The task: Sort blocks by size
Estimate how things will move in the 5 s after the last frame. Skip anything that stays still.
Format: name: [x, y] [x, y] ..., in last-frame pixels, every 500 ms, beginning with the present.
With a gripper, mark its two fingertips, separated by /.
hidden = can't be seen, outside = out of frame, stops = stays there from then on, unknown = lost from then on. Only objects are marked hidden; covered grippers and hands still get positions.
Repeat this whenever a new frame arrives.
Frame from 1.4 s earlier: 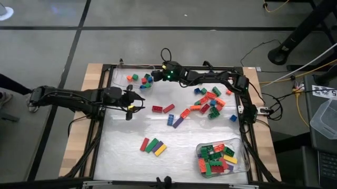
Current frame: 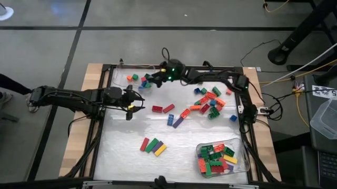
small blue block: [197, 91] [197, 91] [197, 91] [197, 91] hidden hidden hidden hidden [146, 75] [146, 78] [148, 78]
robot's left gripper: [145, 100]/[145, 107] [145, 100]/[145, 107] [145, 100]/[145, 107] [145, 100]/[145, 107] [145, 100]/[145, 107] [143, 99]/[143, 106] [138, 101]/[138, 108] [139, 99]/[140, 106] [139, 100]/[140, 106] [140, 114]/[139, 120] [139, 130]/[140, 135]
robot's right gripper: [148, 78]/[152, 75] [179, 85]/[186, 82] [190, 89]/[197, 85] [194, 93]/[201, 89] [194, 93]/[201, 90] [190, 94]/[194, 93] [163, 88]/[165, 86] [150, 76]/[153, 75] [144, 74]/[148, 71] [145, 81]/[147, 76] [157, 95]/[159, 89]

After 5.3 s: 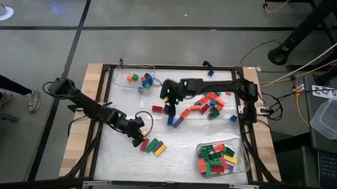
long red block: [144, 144] [144, 144] [142, 143] [139, 140] hidden [146, 141] [150, 143] [155, 146] [157, 148] [157, 148] hidden
robot's left gripper: [142, 136]/[144, 140] [146, 139]/[149, 143] [144, 138]/[148, 142] [141, 136]/[144, 141] [140, 136]/[141, 142] [143, 138]/[143, 141] [152, 143]/[151, 146] [158, 145]/[157, 149] [158, 145]/[157, 149] [158, 145]/[157, 149] [160, 142]/[158, 149]
robot's right gripper: [163, 109]/[165, 103] [173, 129]/[173, 120] [176, 141]/[175, 133] [176, 141]/[175, 133] [176, 141]/[175, 133] [172, 143]/[171, 134] [166, 146]/[162, 138] [159, 147]/[155, 140] [158, 146]/[155, 142] [157, 148]/[156, 146] [158, 147]/[157, 145]

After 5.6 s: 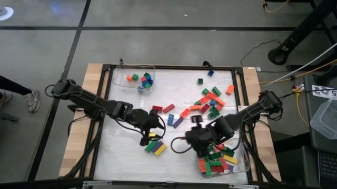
wide red studded brick: [157, 109] [157, 109] [157, 109] [157, 109] [157, 109] [157, 109] [160, 112] [166, 123] [169, 130] [168, 132] [170, 135]
robot's left gripper: [165, 130]/[163, 138] [166, 118]/[164, 126] [162, 109]/[161, 116] [156, 104]/[155, 110] [155, 103]/[155, 110] [157, 105]/[157, 111] [158, 111]/[158, 114] [167, 125]/[165, 127] [169, 131]/[166, 134] [170, 132]/[167, 135] [170, 134]/[167, 137]
robot's right gripper: [189, 139]/[189, 136] [212, 151]/[212, 149] [216, 158]/[218, 154] [213, 157]/[216, 150] [212, 155]/[215, 148] [211, 155]/[214, 148] [199, 145]/[201, 137] [189, 136]/[190, 128] [176, 135]/[176, 126] [170, 137]/[168, 129] [168, 138]/[167, 135]

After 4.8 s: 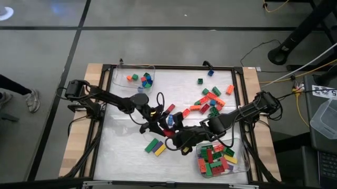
wide red studded brick: [168, 133] [173, 138] hidden hidden [217, 170] [217, 170] [217, 170] [217, 170] [217, 170] hidden hidden
robot's left gripper: [170, 132]/[167, 135] [174, 132]/[169, 137] [174, 128]/[171, 133] [175, 124]/[172, 128] [173, 124]/[170, 129] [163, 113]/[161, 119] [150, 113]/[148, 118] [148, 113]/[147, 119] [148, 113]/[147, 119] [149, 122]/[147, 127] [152, 135]/[149, 141]
robot's right gripper: [168, 137]/[167, 132] [173, 140]/[173, 137] [204, 157]/[204, 153] [211, 159]/[213, 153] [204, 150]/[204, 142] [188, 119]/[187, 112] [186, 116]/[184, 109] [187, 118]/[185, 112] [190, 119]/[189, 115] [197, 143]/[196, 138] [217, 168]/[218, 158]

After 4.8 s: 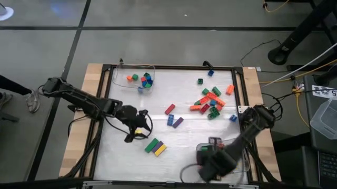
long green block: [152, 145] [152, 145] [152, 145] [152, 145] [152, 144] [153, 142] [153, 141] [153, 141] [152, 141] [155, 143] [160, 154]
robot's left gripper: [151, 131]/[148, 137] [151, 137]/[150, 144] [146, 148]/[146, 154] [152, 150]/[152, 155] [152, 150]/[152, 153] [154, 148]/[154, 157] [149, 141]/[151, 149] [149, 139]/[152, 147] [149, 139]/[151, 146] [151, 143]/[152, 146] [157, 156]/[156, 161]
robot's right gripper: [210, 161]/[210, 153] [218, 171]/[220, 161] [203, 170]/[205, 161] [195, 171]/[198, 162] [195, 173]/[197, 163] [195, 173]/[197, 163] [195, 173]/[197, 163] [195, 173]/[197, 163] [195, 174]/[197, 164] [190, 172]/[190, 162] [172, 162]/[171, 154]

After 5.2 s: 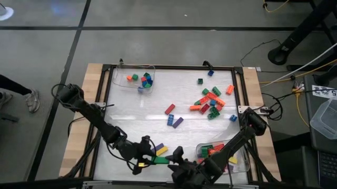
long green block: [161, 160] [161, 164] [173, 162] [186, 159] [205, 157] [226, 157] [230, 160] [231, 162] stops
long purple block: [157, 148] [157, 148] [157, 148] [157, 148] [157, 148] [157, 148] [157, 148] [157, 148] [159, 147] [162, 148] [165, 157]
robot's left gripper: [157, 158]/[156, 163] [158, 162]/[156, 167] [158, 162]/[156, 168] [159, 160]/[156, 169] [157, 155]/[155, 165] [158, 153]/[157, 162] [155, 150]/[154, 158] [154, 146]/[154, 154] [156, 143]/[156, 149] [158, 147]/[158, 150] [162, 157]/[161, 160]
robot's right gripper: [168, 165]/[166, 157] [166, 168]/[164, 160] [163, 167]/[162, 165] [172, 164]/[172, 161] [213, 159]/[213, 156] [230, 168]/[231, 162] [229, 168]/[230, 161] [221, 172]/[222, 165] [205, 171]/[206, 164] [186, 163]/[185, 156] [173, 160]/[171, 154]

